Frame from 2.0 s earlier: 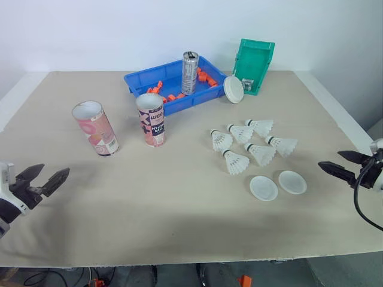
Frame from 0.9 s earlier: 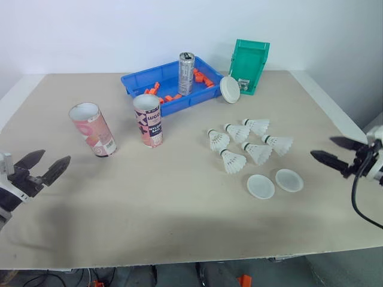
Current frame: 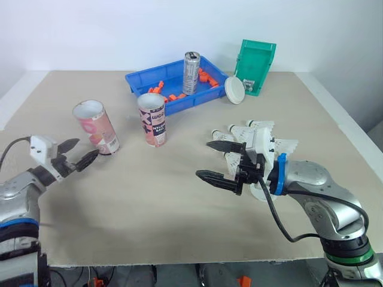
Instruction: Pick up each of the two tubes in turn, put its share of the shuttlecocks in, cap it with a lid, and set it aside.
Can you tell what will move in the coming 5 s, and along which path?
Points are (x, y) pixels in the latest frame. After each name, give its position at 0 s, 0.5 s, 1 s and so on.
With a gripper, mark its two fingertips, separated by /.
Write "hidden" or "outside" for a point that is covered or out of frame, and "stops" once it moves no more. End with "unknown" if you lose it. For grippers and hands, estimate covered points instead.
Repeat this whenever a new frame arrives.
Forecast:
pink shuttlecock tube: (95, 129) (98, 127) (106, 127) (107, 130) (118, 151) (130, 172) (131, 175) (133, 176) (136, 174) (139, 172) (141, 171)
white shuttlecock: (236, 162) (236, 162) (236, 162) (236, 162) (236, 162) (236, 162) (236, 162) (224, 155) (193, 149) (162, 152) (144, 170)
left gripper: (80, 139)/(99, 150) (99, 134)/(116, 145) (111, 132)/(129, 142) (115, 134)/(130, 144) (123, 155)/(128, 170) (131, 174)/(126, 195) (131, 176)/(126, 197) (133, 176)/(128, 197) (135, 176)/(131, 197) (138, 175)/(135, 197) (140, 175)/(137, 196)
right gripper: (206, 143)/(196, 173) (197, 145)/(187, 177) (201, 146)/(189, 176) (209, 149)/(196, 177) (223, 159)/(206, 179) (236, 167)/(214, 179) (237, 163)/(220, 169) (227, 161)/(219, 163) (201, 155)/(195, 160) (171, 155)/(169, 164) (202, 139)/(197, 158)

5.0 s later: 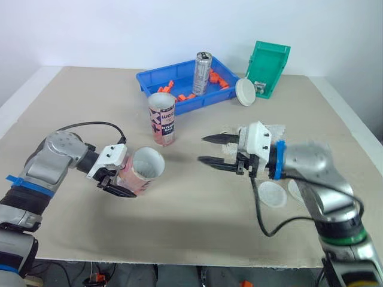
white shuttlecock: (228, 141) (228, 141) (228, 141) (225, 139) (201, 140) (175, 143) (161, 153) (147, 163) stops
white shuttlecock: hidden (269, 157) (269, 157) (269, 157) hidden hidden hidden (269, 157) (268, 157) (267, 156) (252, 152)
right gripper: (202, 139)/(197, 158) (230, 139)/(216, 147) (227, 143)/(212, 149) (223, 143)/(215, 148) (205, 146)/(201, 150) (191, 145)/(188, 153) (207, 132)/(202, 151) (223, 120)/(215, 150) (244, 137)/(232, 159) (265, 155)/(250, 168) (258, 157)/(246, 166)

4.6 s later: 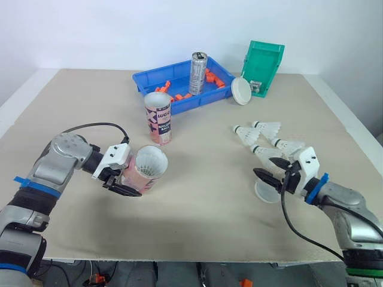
pink shuttlecock tube: (145, 169) (145, 170) (144, 170) (144, 170) (145, 169) (145, 169) (145, 168) (145, 168) (144, 167) (146, 167) (166, 164)
white shuttlecock: (267, 156) (249, 152) (230, 147) (176, 146) (175, 137) (166, 144) (158, 151) (150, 158) (149, 158) (151, 157) (168, 154)
left gripper: (145, 174)/(142, 195) (145, 175)/(142, 196) (144, 175)/(142, 196) (145, 174)/(142, 195) (146, 173)/(144, 194) (146, 173)/(144, 194) (146, 173)/(144, 194) (147, 172)/(144, 193) (147, 172)/(145, 193) (148, 173)/(146, 193) (171, 170)/(171, 190)
right gripper: (269, 158)/(253, 170) (255, 157)/(244, 164) (241, 155)/(235, 159) (186, 139)/(184, 144) (191, 139)/(190, 143) (178, 144)/(178, 148) (165, 150)/(166, 153) (151, 155)/(153, 158) (146, 158)/(148, 162) (166, 138)/(168, 142) (214, 150)/(218, 159)

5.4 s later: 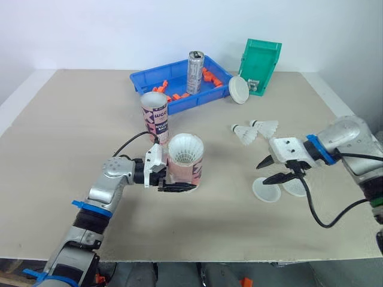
pink shuttlecock tube: (186, 161) (194, 170) (191, 170) (191, 169) (193, 173) stops
white shuttlecock: (186, 151) (194, 160) (192, 159) (191, 158) (194, 163) (195, 166) (194, 166) (194, 166) (196, 166) (196, 166) hidden
white plastic lid: (267, 190) (267, 190) (267, 190) (240, 171) (208, 158) (196, 153) (197, 153) (197, 155) (199, 160) (199, 152) (200, 158)
left gripper: (193, 167)/(197, 187) (202, 172)/(205, 192) (200, 172)/(203, 192) (199, 172)/(202, 191) (200, 176)/(199, 196) stops
right gripper: (256, 168)/(263, 182) (255, 172)/(262, 185) (257, 178)/(259, 182) (234, 155)/(235, 158) (199, 142)/(200, 146) (185, 136)/(187, 140) (184, 136)/(187, 140) (185, 139)/(187, 143) (187, 143)/(190, 147) (186, 136)/(189, 141) (187, 141)/(190, 146)

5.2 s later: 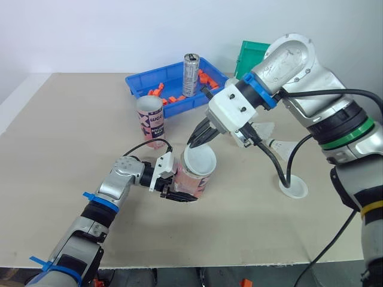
pink shuttlecock tube: (194, 175) (198, 176) (197, 175) (194, 175) (194, 175) (193, 176) (191, 177) (191, 177) (188, 178) (186, 175) (186, 175)
white plastic lid: (200, 160) (205, 163) (202, 163) (199, 161) (197, 161) (197, 162) (195, 162) (194, 163) (190, 163) (187, 160) (187, 160)
left gripper: (200, 178)/(198, 199) (202, 179)/(199, 200) (201, 179)/(199, 199) (200, 179)/(198, 199) (200, 179)/(197, 200) (200, 180)/(197, 201) (199, 180)/(197, 201) (198, 181)/(196, 202) (195, 182)/(193, 205) (187, 174)/(184, 200) (169, 165)/(169, 194)
right gripper: (187, 143)/(190, 148) (191, 149)/(194, 153) (188, 151)/(191, 154) (175, 138)/(190, 156) (180, 137)/(193, 154) (193, 150)/(196, 154) (186, 163)/(189, 167) (184, 160)/(188, 170) (209, 155)/(213, 186) (209, 159)/(208, 191) (193, 161)/(192, 193)

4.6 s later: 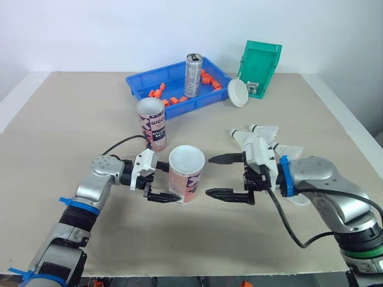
pink shuttlecock tube: (186, 175) (186, 175) (184, 173) (183, 173) (248, 114) (361, 121) (362, 131) (363, 137) stops
white plastic lid: (187, 160) (187, 160) (185, 158) (183, 157) (260, 91) (382, 100) (382, 113) (382, 121) stops
left gripper: (186, 172)/(181, 199) (165, 163)/(166, 193) (158, 155)/(161, 185) (155, 148)/(160, 179) (192, 112)/(196, 145) (219, 121)/(225, 147) (221, 124)/(228, 149) (211, 129)/(220, 152) (182, 138)/(194, 157) (153, 147)/(169, 161) (136, 152)/(154, 163)
right gripper: (208, 160)/(205, 192) (189, 161)/(189, 193) (185, 162)/(183, 192) (182, 167)/(179, 188) (248, 115)/(234, 128) (360, 117)/(346, 125) (356, 135)/(334, 146) (338, 144)/(314, 158) (301, 141)/(280, 158) (264, 138)/(247, 158) (241, 136)/(227, 158)

